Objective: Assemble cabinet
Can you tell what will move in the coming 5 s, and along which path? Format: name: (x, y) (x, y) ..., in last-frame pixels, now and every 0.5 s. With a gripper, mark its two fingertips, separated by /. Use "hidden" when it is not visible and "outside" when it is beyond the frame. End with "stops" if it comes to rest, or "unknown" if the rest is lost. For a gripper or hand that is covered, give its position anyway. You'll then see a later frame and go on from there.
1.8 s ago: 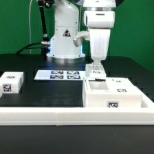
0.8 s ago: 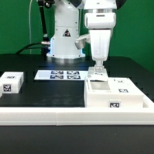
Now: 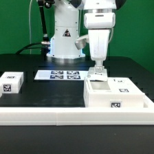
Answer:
white cabinet door: (98, 74) (98, 74) (98, 75) (97, 75) (97, 75) (97, 75) (97, 75) (97, 76) (99, 78) (100, 80) (101, 82)
white cabinet body: (113, 93) (112, 93) (113, 93) (113, 94) (113, 94) (114, 94) (114, 94) (115, 94) (115, 94) stops
white cabinet door: (121, 86) (121, 86) (121, 86) (122, 86) (122, 87) (122, 87) (122, 87) (123, 87) (124, 87) stops
gripper: (99, 71)/(99, 70) (100, 71)/(100, 70) (99, 72)/(99, 72) (99, 72)/(99, 72) (99, 73)/(99, 72) (98, 72)/(98, 72) (97, 72)/(97, 72) (98, 73)/(98, 72) (98, 73)/(98, 72) (99, 77)/(99, 76) (102, 80)/(102, 79)

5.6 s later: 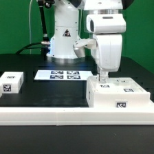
white cabinet door: (103, 84) (106, 85) stops
gripper: (103, 82)/(102, 81) (106, 84)/(105, 83) (106, 85)/(105, 84) (108, 88)/(103, 81) (106, 80)/(103, 72) (103, 75)/(105, 67) (99, 74)/(110, 68) (96, 73)/(120, 69) (99, 72)/(128, 68) (104, 74)/(133, 72) (97, 79)/(126, 77)

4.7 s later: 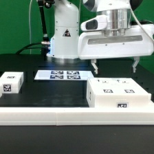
gripper: (100, 74)/(129, 73) (96, 81)/(124, 79) (98, 83)/(126, 82) (96, 87)/(123, 85) (93, 90)/(120, 88) (92, 91)/(120, 90) (93, 92)/(121, 91) (93, 93)/(121, 91) (90, 93)/(118, 92) (91, 93)/(119, 91) (102, 93)/(109, 92)

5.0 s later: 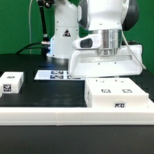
white cabinet door: (104, 86) (103, 85) (102, 83) (104, 80) (105, 76) (107, 71) (105, 72) (103, 72) (102, 72) (101, 70) (101, 65)
white cabinet body: (115, 94) (114, 93) (114, 91) (115, 88) (115, 85) (117, 81) (115, 80) (113, 80) (111, 79) (110, 76) (110, 70)
white cabinet door: (124, 86) (123, 85) (123, 83) (124, 80) (125, 77) (127, 72) (125, 72) (123, 72) (122, 72) (121, 70) (121, 66)
gripper: (102, 93)/(109, 92) (102, 93)/(109, 92) (99, 86)/(107, 86) (98, 84)/(105, 83) (101, 73)/(108, 73) (102, 68)/(110, 67) (100, 65)/(107, 65) (101, 61)/(109, 61) (102, 57)/(110, 57) (101, 52)/(109, 52) (102, 47)/(110, 47)

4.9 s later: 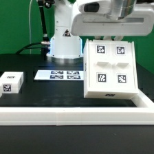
white cabinet door: (101, 65) (101, 66) (100, 68) (99, 69) (97, 71) (99, 72) (98, 68) (96, 69) (96, 72) (96, 75) (96, 75)
white cabinet body: (110, 70) (110, 70) (110, 70) (109, 71) (107, 73) (109, 73) (108, 70) (107, 71) (107, 72) (107, 74) (107, 74)
white cabinet door: (121, 66) (121, 67) (120, 68) (119, 70) (117, 72) (119, 73) (118, 69) (116, 70) (117, 73) (118, 76) (118, 76)
gripper: (102, 46)/(110, 46) (102, 50)/(111, 50) (103, 47)/(112, 47) (104, 45)/(113, 45) (102, 47)/(110, 47) (104, 47)/(112, 47) (103, 44)/(112, 44) (102, 43)/(110, 42) (96, 43)/(116, 43) (91, 43)/(121, 43) (90, 35)/(119, 35)

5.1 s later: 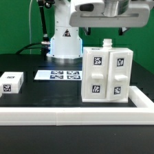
gripper: (90, 34)/(118, 34) (92, 37)/(119, 37) (90, 53)/(115, 54) (87, 58)/(112, 59) (65, 63)/(90, 65) (53, 64)/(79, 65) (31, 67)/(58, 67) (17, 68)/(44, 68) (3, 69)/(31, 69) outside/(24, 76) outside/(23, 78)

